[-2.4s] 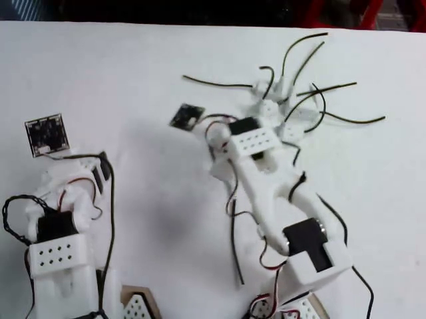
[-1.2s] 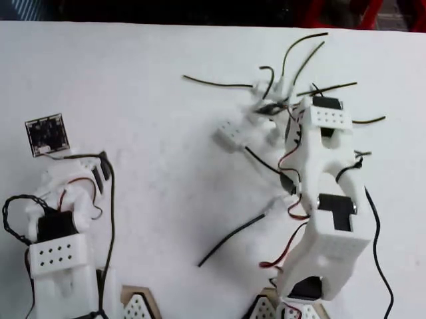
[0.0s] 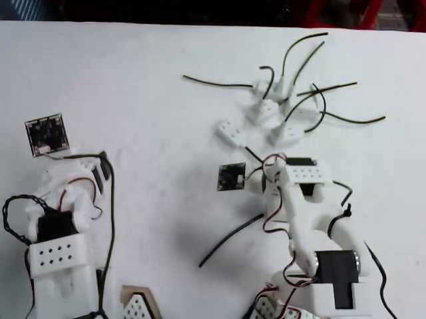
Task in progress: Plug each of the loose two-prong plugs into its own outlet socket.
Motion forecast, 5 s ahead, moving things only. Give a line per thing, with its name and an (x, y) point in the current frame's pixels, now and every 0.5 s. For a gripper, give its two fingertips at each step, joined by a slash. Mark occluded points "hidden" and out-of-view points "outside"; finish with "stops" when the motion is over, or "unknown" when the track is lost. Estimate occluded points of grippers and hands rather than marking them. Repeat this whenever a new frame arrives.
white two-prong plug with black cord: (274, 205) (264, 209) (238, 200) (236, 198) (245, 199) (247, 204) (248, 207) (249, 209) (251, 212) stops
right gripper: (272, 211)/(267, 181) (264, 213)/(261, 183) (241, 209)/(233, 186) (236, 211)/(226, 187) (243, 211)/(236, 191) (245, 212)/(239, 193) (247, 211)/(238, 188) (248, 214)/(240, 194) (248, 217)/(242, 200) stops

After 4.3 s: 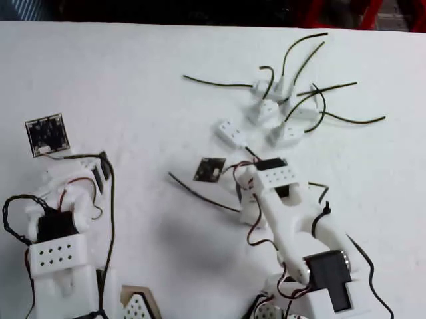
white two-prong plug with black cord: (251, 214) (251, 213) (250, 213) (230, 190) (209, 170) (200, 179) (192, 189) (194, 192) (237, 169) (281, 147) (307, 134)
left gripper: (104, 154)/(97, 165) (104, 154)/(97, 165) (104, 154)/(97, 165) (104, 154)/(97, 165) (109, 155)/(102, 166) (134, 159)/(127, 171) (159, 164)/(152, 177) (183, 166)/(177, 178) (206, 153)/(201, 164) (229, 140)/(226, 149) (244, 133)/(244, 143)
right gripper: (248, 217)/(242, 201) (249, 217)/(243, 201) (249, 217)/(243, 201) (226, 196)/(228, 185) (201, 176)/(212, 169) (191, 182)/(203, 175) (181, 188)/(194, 181) (182, 189)/(195, 182) (228, 165)/(240, 162) (273, 141)/(285, 142) (301, 126)/(311, 130)

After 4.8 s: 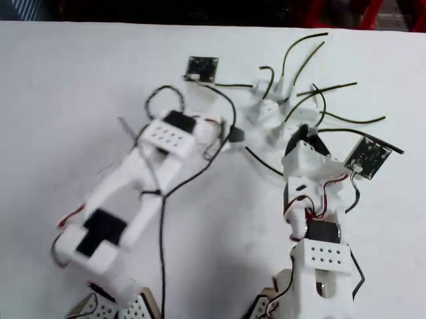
white two-prong plug with black cord: (307, 134) (307, 134) (307, 134) (307, 134) (307, 134) (306, 134) (306, 134) (303, 133) (288, 136) (249, 144) hidden
white outlet socket with black cord: (231, 134) hidden hidden hidden hidden hidden (197, 160) (191, 174) (187, 186) stops
left gripper: (243, 132)/(241, 140) (245, 133)/(249, 148) (247, 134)/(256, 155) (245, 137)/(257, 162) (227, 145)/(234, 164) (210, 153)/(210, 165) (192, 161)/(187, 168) (175, 170)/(169, 174) (157, 177)/(150, 177) (139, 173)/(131, 173) (128, 169)/(120, 171)
right gripper: (301, 126)/(311, 130) (301, 126)/(311, 130) (301, 126)/(311, 130) (301, 126)/(311, 130) (301, 126)/(311, 130) (301, 126)/(311, 130) (300, 126)/(310, 130) (298, 125)/(308, 130) (283, 128)/(294, 132) (221, 151)/(232, 150) (186, 173)/(195, 168)

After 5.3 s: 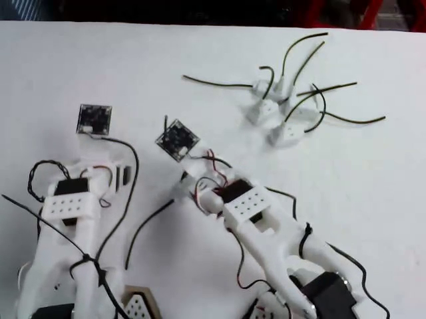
white outlet socket with black cord: (186, 187) (187, 189) (188, 190) (191, 193) (199, 191) (218, 164) (242, 122) (254, 120) (257, 124) stops
right gripper: (184, 175)/(192, 170) (185, 179)/(194, 173) (187, 183)/(195, 176) (194, 186)/(201, 177) (204, 186)/(210, 177) (223, 162)/(230, 153) (244, 123)/(253, 117) (254, 122)/(264, 116) (255, 144)/(269, 132) (256, 167)/(273, 149) (261, 184)/(279, 164)

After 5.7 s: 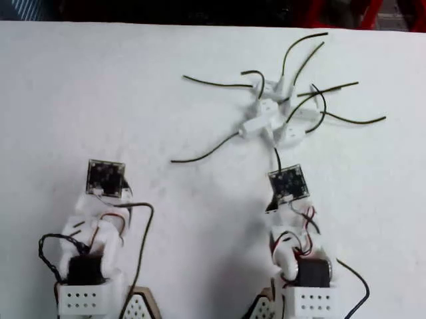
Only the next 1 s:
left gripper: (125, 179)/(118, 181) (126, 195)/(120, 195) (127, 204)/(120, 204)
right gripper: (268, 207)/(287, 184) (270, 217)/(281, 206) (270, 221)/(278, 213)

